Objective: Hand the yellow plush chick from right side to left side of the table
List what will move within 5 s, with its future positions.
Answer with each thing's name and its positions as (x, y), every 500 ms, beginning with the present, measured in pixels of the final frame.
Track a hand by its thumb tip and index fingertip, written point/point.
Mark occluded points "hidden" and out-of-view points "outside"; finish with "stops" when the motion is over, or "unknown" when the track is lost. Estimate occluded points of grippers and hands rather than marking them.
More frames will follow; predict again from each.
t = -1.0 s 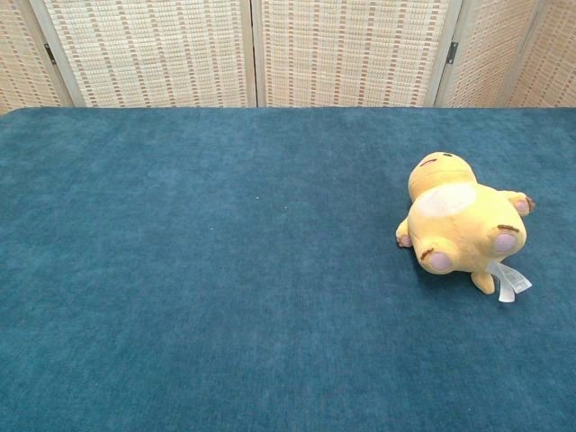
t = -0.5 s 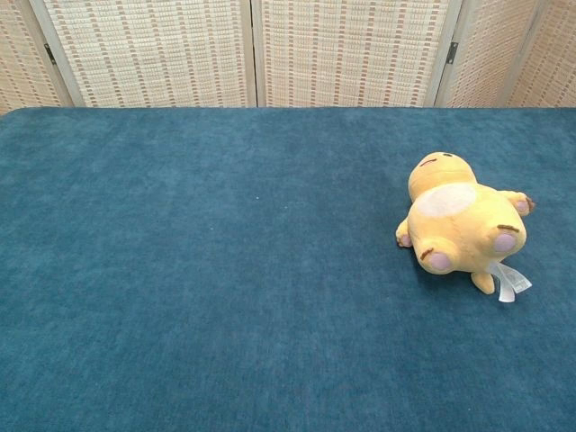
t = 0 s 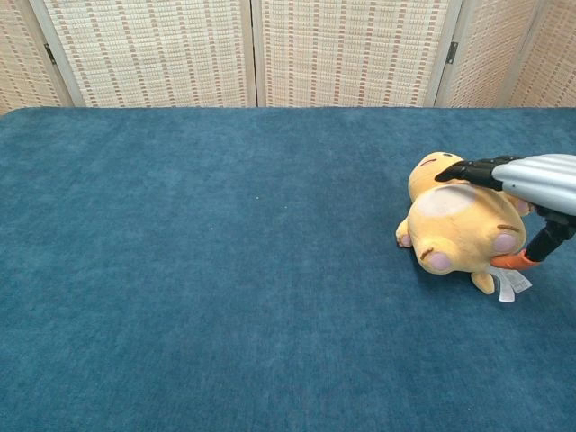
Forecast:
yellow plush toy: (461, 218) (425, 200) (292, 259) (234, 284) (240, 283) (240, 283) (241, 283) (222, 280) (110, 261) (13, 286) (65, 295)
right robot hand: (492, 262)/(436, 178) (432, 232)/(397, 181) (300, 291)/(259, 240) (249, 328)/(178, 246) (453, 268)/(371, 127) outside outside outside outside outside outside
left robot hand: outside outside outside outside outside (4, 357)/(103, 222) (214, 336)/(296, 242) (221, 323)/(279, 261) (106, 293)/(149, 240) (0, 324)/(40, 279) (0, 315)/(65, 209)

